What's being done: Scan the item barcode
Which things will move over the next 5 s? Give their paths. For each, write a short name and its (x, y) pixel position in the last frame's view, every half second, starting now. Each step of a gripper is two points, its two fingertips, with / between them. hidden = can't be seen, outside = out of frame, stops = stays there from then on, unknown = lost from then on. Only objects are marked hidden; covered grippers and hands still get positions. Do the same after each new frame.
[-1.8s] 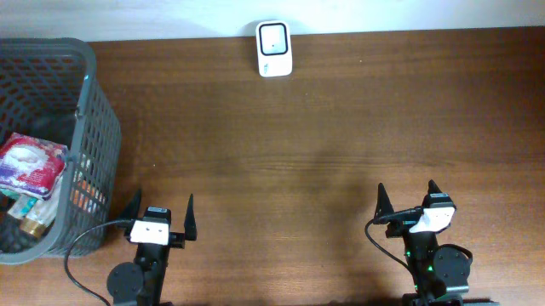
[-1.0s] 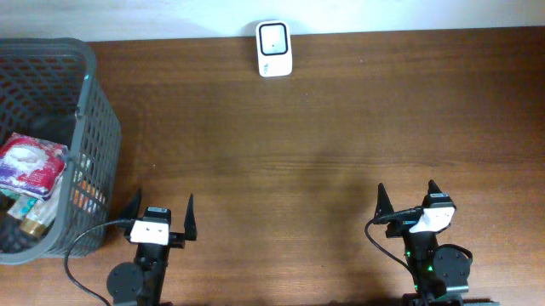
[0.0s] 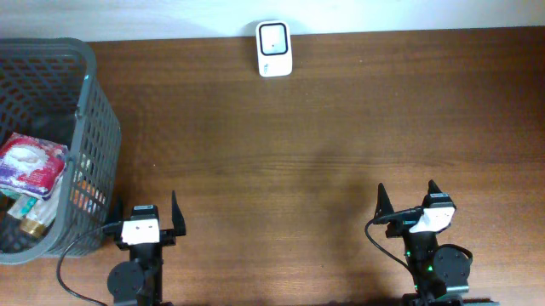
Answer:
red and purple packet: (29, 166) (29, 166) (29, 166) (29, 166) (29, 166) (29, 166) (29, 167) (15, 105) (104, 89) (269, 132) (301, 140)
robot's left gripper: (123, 196)/(171, 193) (124, 178)/(187, 195) (83, 66)/(150, 82) outside (23, 165)/(72, 154) (30, 174)/(70, 169) (52, 175)/(52, 175) outside (193, 42)/(193, 42) (283, 120)/(304, 118) (149, 26)/(205, 21)

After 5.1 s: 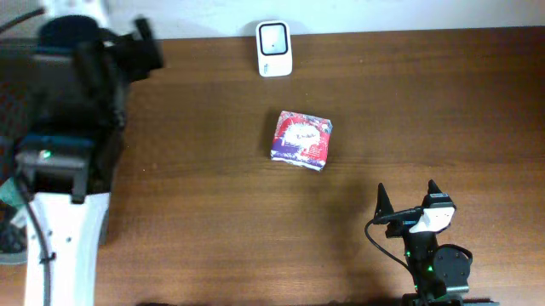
white tube with gold cap: hidden (54, 198) (54, 198) (57, 191) (58, 188) (58, 187) (54, 153) (58, 170) (61, 182) (66, 162) (91, 90)
small orange pack: hidden (85, 196) (85, 196) (87, 198) (89, 195) (90, 191) (91, 183) (93, 182) (95, 171) (95, 146) (95, 146)
small teal and white pack: (26, 211) hidden hidden hidden hidden hidden (40, 210) hidden hidden hidden hidden
robot's left gripper: (80, 39)/(141, 24) outside/(27, 123) (40, 188)/(80, 173) (43, 203)/(79, 187) (57, 192)/(79, 181) (69, 186)/(81, 179) (49, 145)/(49, 145) (65, 186)/(89, 169) (63, 194)/(83, 180) (53, 168)/(54, 167) (23, 59)/(24, 58)

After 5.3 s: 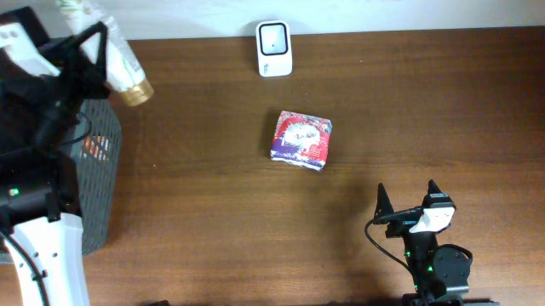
white tube with gold cap: (106, 47) (137, 53) (221, 83) (223, 108) (227, 132) (234, 140) (247, 146) (260, 152) (266, 154) stops
robot's left gripper: (97, 30)/(99, 30) (129, 37)/(130, 37) (220, 79)/(221, 79) (224, 106)/(225, 106) (227, 129)/(229, 129) (231, 135)/(233, 136) (252, 143)/(272, 144) (219, 71)/(249, 72) (48, 74)/(87, 56) (34, 121)/(68, 101) (40, 146)/(64, 125)

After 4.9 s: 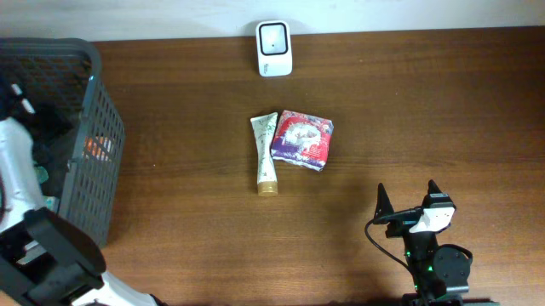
small orange pack: (98, 148) (100, 147) (84, 135) (41, 101) (87, 62) (193, 71) (235, 113) (236, 146) (240, 148) stops
robot's left gripper: (37, 148)/(67, 128) (79, 156)/(98, 134) (99, 144)/(99, 144) (27, 99)/(27, 99) (37, 49)/(37, 49) (198, 52)/(198, 52) (231, 112)/(231, 112) (230, 140)/(234, 141) (205, 100)/(236, 101) (35, 68)/(94, 49) outside/(33, 80)

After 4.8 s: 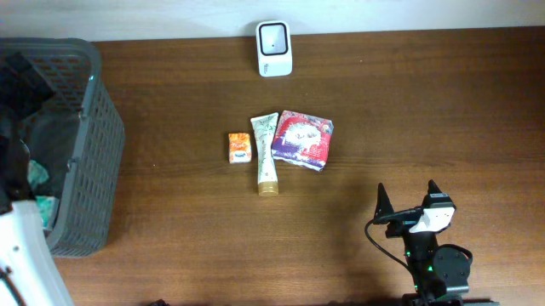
small teal and white pack: (43, 212) (43, 212) (43, 212) (43, 212) (43, 212) (43, 212) hidden (41, 142) (63, 71) (161, 47) (252, 68)
robot's left gripper: outside/(26, 67) outside/(20, 103) outside/(30, 128) outside/(35, 137) (13, 186)/(49, 157) (28, 212)/(58, 186) (53, 208)/(53, 207) (42, 146)/(42, 146) (45, 65)/(45, 65) (171, 37)/(171, 37) (253, 71)/(253, 71)

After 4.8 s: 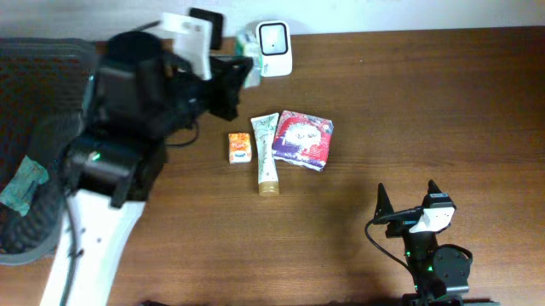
small teal and white pack: (248, 58) (259, 84) (269, 110) (251, 136) (242, 143) stops
robot's left gripper: (246, 60)/(246, 60) (258, 97)/(258, 97) (273, 121)/(273, 121) (255, 125)/(255, 125) (229, 108)/(272, 108) (95, 65)/(146, 45) outside/(36, 64) outside/(32, 95) (8, 156)/(48, 132) (22, 176)/(62, 168) (23, 183)/(51, 175)

